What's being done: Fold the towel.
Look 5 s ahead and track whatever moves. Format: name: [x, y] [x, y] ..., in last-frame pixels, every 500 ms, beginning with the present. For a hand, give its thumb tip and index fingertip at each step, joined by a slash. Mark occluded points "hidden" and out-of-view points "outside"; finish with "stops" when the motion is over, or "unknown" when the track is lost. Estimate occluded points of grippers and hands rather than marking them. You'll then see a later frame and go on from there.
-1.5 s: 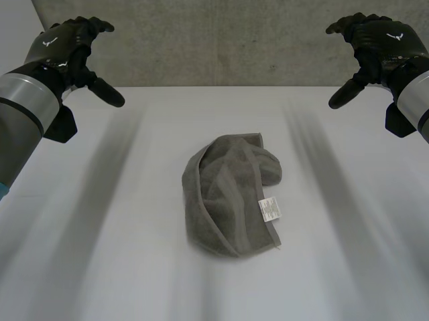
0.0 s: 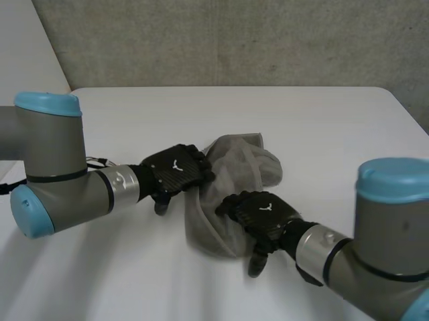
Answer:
grey towel: [231, 193] [230, 193] [229, 193] [229, 191] [231, 186] [231, 162] [227, 109] [225, 90] [226, 184] [231, 193] [231, 193]
left robot hand: [160, 213]/[213, 177] [166, 207]/[210, 178] [172, 202]/[207, 178] [176, 194]/[203, 176] [178, 184]/[196, 171] [180, 178]/[192, 167] outside outside [205, 207]/[217, 192] [199, 183]/[219, 151] [191, 177]/[215, 146]
right robot hand: [253, 274]/[217, 211] [240, 277]/[209, 220] [226, 279]/[201, 228] [231, 262]/[211, 222] [261, 216]/[248, 193] [279, 188]/[269, 175] outside outside [292, 185]/[279, 168] [302, 233]/[267, 175] [307, 253]/[270, 191]

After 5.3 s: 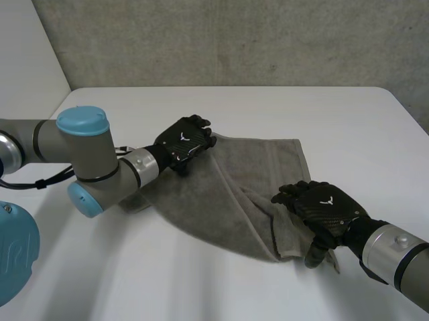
left robot hand: [186, 173]/[212, 144] [190, 170]/[209, 149] [185, 168]/[198, 154] [149, 174]/[160, 161] [130, 190]/[139, 177] [134, 212]/[148, 187] [137, 211]/[150, 190] [134, 205]/[144, 185] [124, 199]/[134, 178] [116, 187]/[123, 171] [108, 180]/[113, 170]
right robot hand: [309, 265]/[272, 200] [312, 263]/[276, 199] [314, 265]/[278, 201] [310, 270]/[278, 214] [304, 235]/[292, 219] [310, 219]/[297, 202] [313, 215]/[301, 200] [318, 212]/[306, 198] [314, 212]/[304, 200] [318, 205]/[307, 193] [331, 205]/[318, 193]

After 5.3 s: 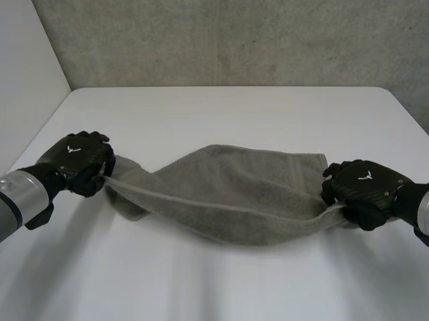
grey towel: [235, 195] [220, 147] [228, 125] [235, 170] [235, 175] [235, 172] [236, 171] [236, 173] [241, 173] [247, 171] [243, 124]
left robot hand: [103, 182]/[108, 173] [103, 100]/[111, 90] [105, 115]/[110, 100] [137, 187]/[143, 176] [136, 199]/[141, 189] [121, 195]/[126, 184] [119, 201]/[124, 188] [120, 211]/[127, 194] [108, 190]/[115, 175] [92, 161]/[99, 149] [80, 103]/[88, 92]
right robot hand: [344, 212]/[328, 203] [319, 106]/[310, 95] [333, 117]/[322, 104] [341, 179]/[328, 167] [345, 203]/[320, 179] [351, 202]/[336, 186] [354, 196]/[345, 184] [356, 194]/[347, 182] [374, 188]/[364, 174] [398, 181]/[385, 164] [393, 127]/[381, 110]

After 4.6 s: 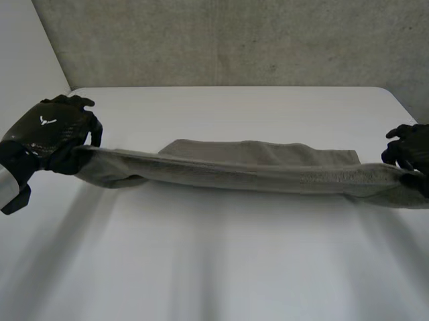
grey towel: [248, 171] [241, 112] [235, 54] [238, 160] [244, 174] [250, 184] [251, 176] [252, 174] [252, 175] [252, 176] [278, 179]
left robot hand: [89, 155]/[96, 144] [78, 90]/[86, 79] [67, 25]/[76, 15] [119, 157]/[123, 147] [124, 160]/[129, 151] [130, 159]/[135, 150] [137, 145]/[142, 136] [137, 151]/[143, 137] [130, 179]/[145, 141] [126, 196]/[145, 147] [124, 198]/[144, 148]
right robot hand: [402, 179]/[389, 162] [391, 114]/[379, 97] [380, 48]/[370, 32] [347, 171]/[335, 158] [344, 164]/[331, 152] [342, 158]/[329, 146] [345, 154]/[335, 141] [352, 159]/[341, 140] [370, 189]/[351, 150] [379, 199]/[364, 171] [409, 160]/[399, 146]

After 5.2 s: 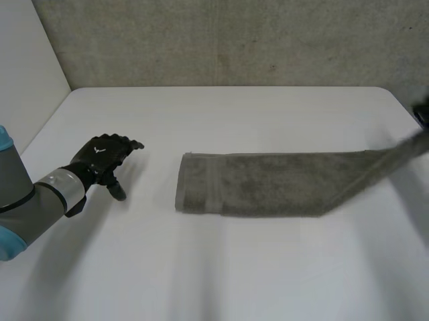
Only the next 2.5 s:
grey towel: [295, 181] [244, 182] [243, 182] [243, 182] [236, 184] [225, 186]
left robot hand: [123, 198]/[143, 146] [132, 197]/[151, 145] [171, 195]/[191, 141] [188, 209]/[211, 155] [179, 208]/[200, 152] [176, 182]/[191, 126]
right robot hand: [428, 136]/[419, 122] [209, 181]/[193, 159] [292, 198]/[265, 161] [307, 193]/[296, 178] [279, 157]/[268, 138] [250, 185]/[228, 138]

